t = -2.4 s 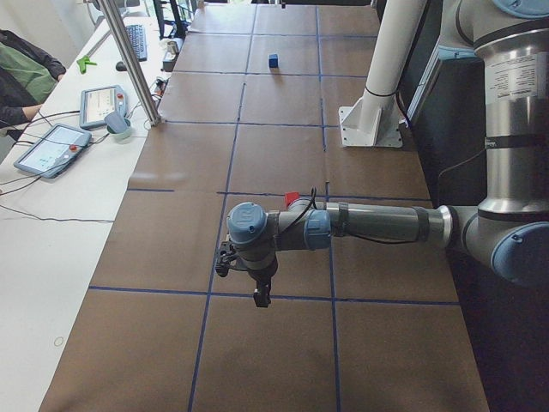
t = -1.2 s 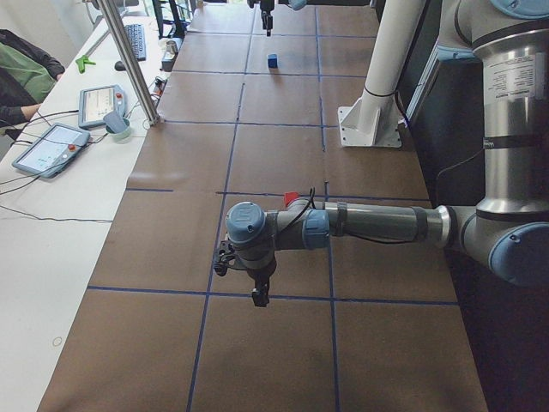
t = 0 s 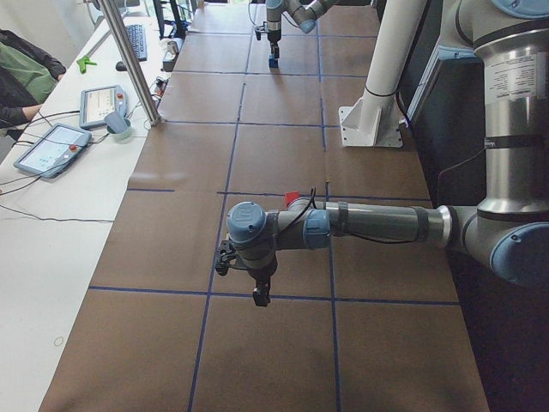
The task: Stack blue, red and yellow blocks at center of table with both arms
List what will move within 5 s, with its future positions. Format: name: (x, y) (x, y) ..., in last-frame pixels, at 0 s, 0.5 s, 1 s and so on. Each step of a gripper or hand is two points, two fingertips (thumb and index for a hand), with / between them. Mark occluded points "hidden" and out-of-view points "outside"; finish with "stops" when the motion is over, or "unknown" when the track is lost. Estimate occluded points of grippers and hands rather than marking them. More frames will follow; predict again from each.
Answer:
blue block: (273, 61) (270, 62) (268, 75) (267, 94) (266, 114) (267, 118) stops
robot's left gripper: (267, 301)/(272, 270) (267, 301)/(272, 271) (267, 301)/(272, 271) (266, 300)/(272, 270) (266, 300)/(271, 270) (266, 300)/(271, 270) (266, 300)/(271, 270) (264, 298)/(270, 268) (248, 283)/(257, 254) (236, 273)/(247, 245) (235, 268)/(247, 242)
robot's right gripper: (278, 66)/(275, 58) (277, 67)/(275, 62) (270, 78)/(269, 73) (268, 103)/(269, 97) (270, 122)/(271, 115) (272, 126)/(273, 119) (272, 126)/(273, 115) (258, 111)/(260, 100) (241, 75)/(240, 65) (246, 37)/(241, 29) (278, 13)/(273, 5)

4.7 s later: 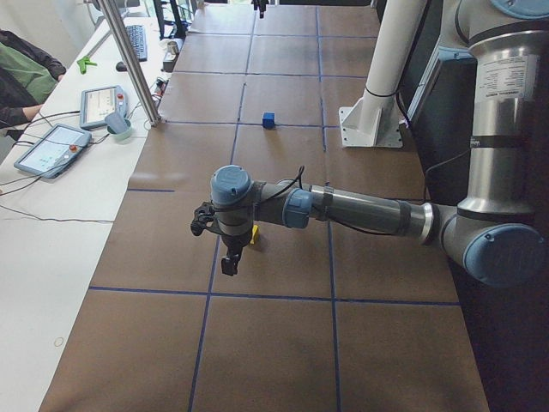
red block: hidden hidden (292, 202) (292, 202) (292, 202) (292, 202) (290, 197) (286, 179) (277, 147) (272, 130) (268, 116)
robot's left gripper: (234, 271)/(246, 244) (236, 262)/(249, 236) (258, 232)/(264, 207) (283, 215)/(281, 194) (296, 204)/(293, 184) (300, 209)/(296, 190) (299, 211)/(296, 195) (296, 198)/(294, 187) (283, 153)/(283, 144) (273, 127)/(274, 118) (270, 118)/(270, 110)
robot's right gripper: (260, 24)/(254, 16) (287, 8)/(283, 1) stops

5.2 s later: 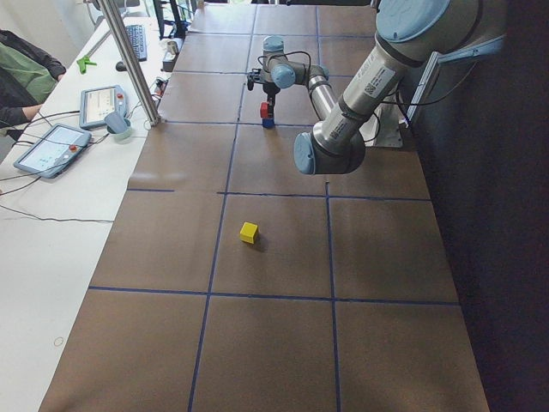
yellow block: (249, 233) (249, 233) (249, 233) (249, 233) (249, 233) (249, 233) (249, 233) (249, 233) (249, 233) (249, 234) (252, 191)
robot's left gripper: (272, 118)/(272, 110) (273, 117)/(274, 110) (273, 117)/(274, 110) (273, 118)/(274, 108) (265, 116)/(267, 103) (252, 151)/(259, 136) (249, 210)/(260, 192) (249, 238)/(260, 219) (247, 244)/(256, 225) (248, 242)/(254, 229) (246, 213)/(250, 202)

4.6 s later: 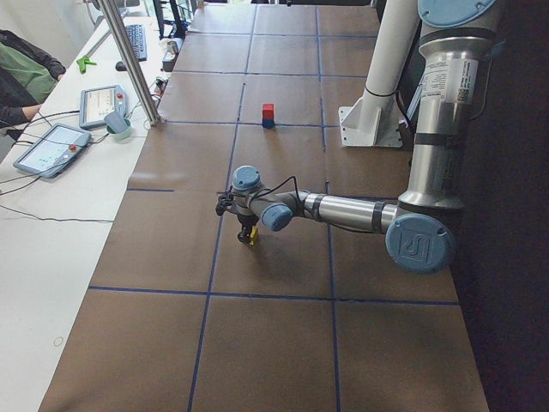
yellow block: (249, 234) (252, 185) (255, 136) (260, 98) (265, 99) (269, 101) stops
human hand: (40, 106)/(43, 108) (40, 106)/(43, 108) (40, 106)/(43, 108) (40, 106)/(43, 108) (40, 106)/(43, 108) (41, 105)/(43, 107) (42, 100)/(47, 100) (47, 92)/(53, 89) (48, 89)/(54, 86) outside outside
robot's left gripper: (248, 241)/(254, 229) (244, 205)/(248, 194) (251, 146)/(253, 136) (261, 108)/(260, 100) (270, 105)/(269, 98) (272, 107)/(271, 99) (271, 108)/(271, 100) (271, 108)/(270, 101) (264, 106)/(264, 93) (251, 129)/(256, 114) (236, 197)/(246, 177)

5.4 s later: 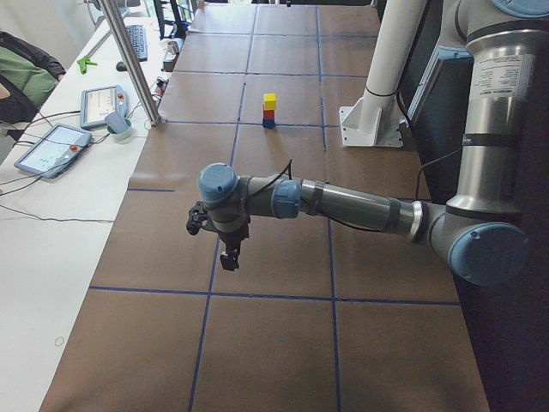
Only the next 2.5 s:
robot's left gripper: (238, 268)/(247, 240) (261, 297)/(267, 266) (263, 302)/(269, 271) stops

